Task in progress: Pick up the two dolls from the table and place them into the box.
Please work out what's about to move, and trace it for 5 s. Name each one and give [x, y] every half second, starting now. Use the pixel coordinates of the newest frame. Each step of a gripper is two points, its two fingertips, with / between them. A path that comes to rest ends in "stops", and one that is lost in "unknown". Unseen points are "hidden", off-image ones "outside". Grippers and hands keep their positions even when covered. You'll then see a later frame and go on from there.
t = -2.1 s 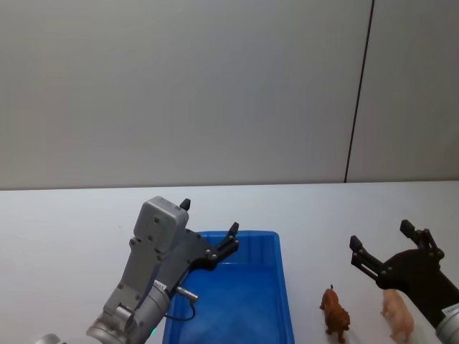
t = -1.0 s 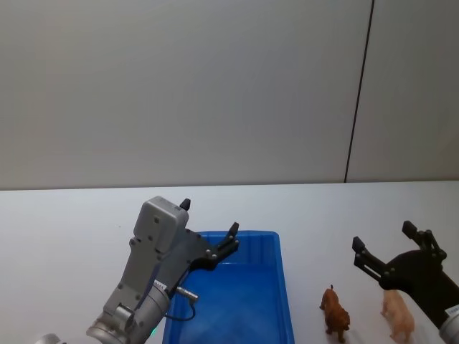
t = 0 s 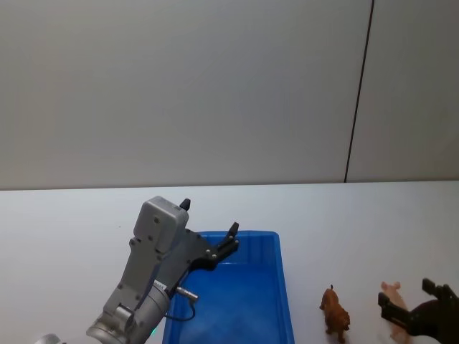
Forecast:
pink toy pig: [397, 312] [397, 312] [391, 301] [377, 275] [362, 249] [303, 239] [237, 295] [216, 298] stops
right gripper: [382, 295]/[425, 281] [379, 312]/[416, 301] [373, 312]/[405, 304] [363, 288]/[394, 283] [352, 264]/[382, 261] [296, 256]/[323, 248] [242, 268]/[264, 248] [243, 271]/[274, 247] [262, 273]/[300, 247] [294, 277]/[335, 254] [308, 305]/[349, 285]

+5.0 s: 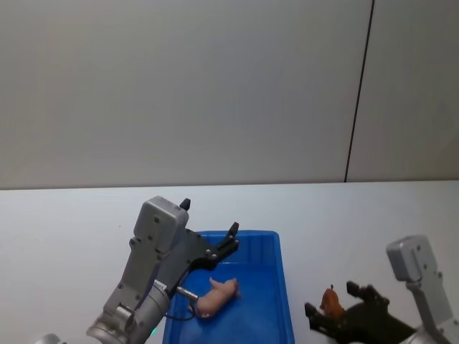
pink toy pig: [216, 299] [216, 299] [216, 299] [216, 299] [216, 299] [213, 297] [208, 294] stops
brown toy lion: [335, 314] [335, 314] [335, 312] [329, 297] [299, 264] [265, 271] [243, 309] stops
left gripper: [188, 200]/[237, 224] [188, 200]/[237, 224] [188, 200]/[237, 224] [188, 200]/[237, 224] [188, 200]/[237, 224] [188, 200]/[237, 224] [188, 200]/[237, 224] [188, 200]/[237, 224] [181, 203]/[229, 226] [145, 222]/[196, 243] [99, 261]/[151, 277]
right gripper: [308, 305]/[349, 285] [314, 328]/[352, 309] [323, 325]/[348, 313] [321, 309]/[342, 298] [292, 280]/[312, 266] [261, 264]/[286, 245] [247, 270]/[280, 243] [269, 277]/[306, 248] [295, 282]/[334, 255] [306, 285]/[345, 259] [309, 285]/[348, 259]

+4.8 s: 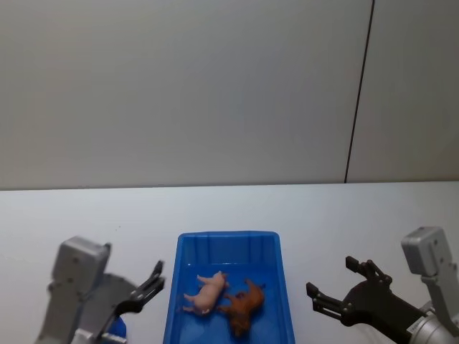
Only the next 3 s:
rounded blue toy: [110, 330] [110, 330] [110, 330] [110, 330] [133, 308] [157, 286] [175, 268]
left gripper: [108, 244]/[161, 262] [84, 286]/[136, 300] [87, 308]/[136, 321] [93, 314]/[135, 327] [120, 293]/[155, 305] [148, 273]/[174, 284] [170, 257]/[190, 267]

